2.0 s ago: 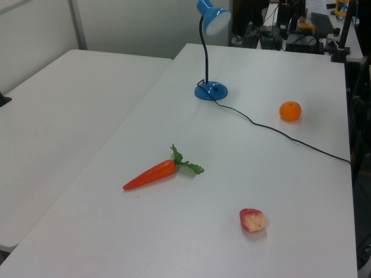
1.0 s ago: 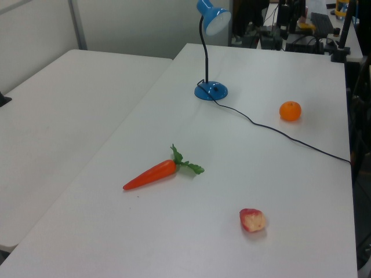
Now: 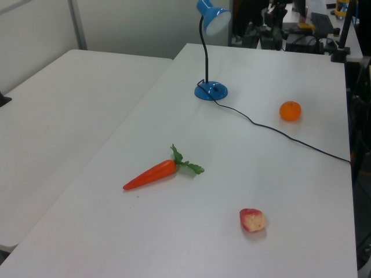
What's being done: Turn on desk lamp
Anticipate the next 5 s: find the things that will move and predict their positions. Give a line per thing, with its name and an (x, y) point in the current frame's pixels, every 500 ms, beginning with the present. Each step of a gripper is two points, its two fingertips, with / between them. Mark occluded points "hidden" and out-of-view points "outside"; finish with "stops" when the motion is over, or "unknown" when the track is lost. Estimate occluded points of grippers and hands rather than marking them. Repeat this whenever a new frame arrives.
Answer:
gripper: (267, 36)/(267, 36) (240, 56)/(240, 56) (227, 72)/(227, 73) (221, 79)/(221, 79) (219, 80)/(218, 80) (217, 84)/(215, 85) (215, 87)/(214, 88) (213, 87)/(212, 88) (213, 87)/(211, 88) stops

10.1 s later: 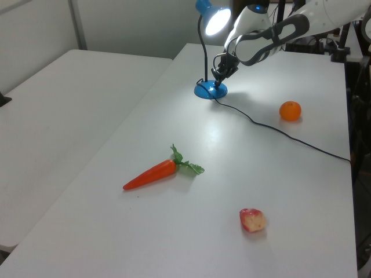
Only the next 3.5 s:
gripper: (217, 85)/(217, 85) (221, 83)/(221, 83) (230, 82)/(230, 82) (256, 64)/(250, 68) (272, 48)/(261, 56) (276, 43)/(266, 52) (293, 34)/(285, 40) (293, 36)/(285, 43)

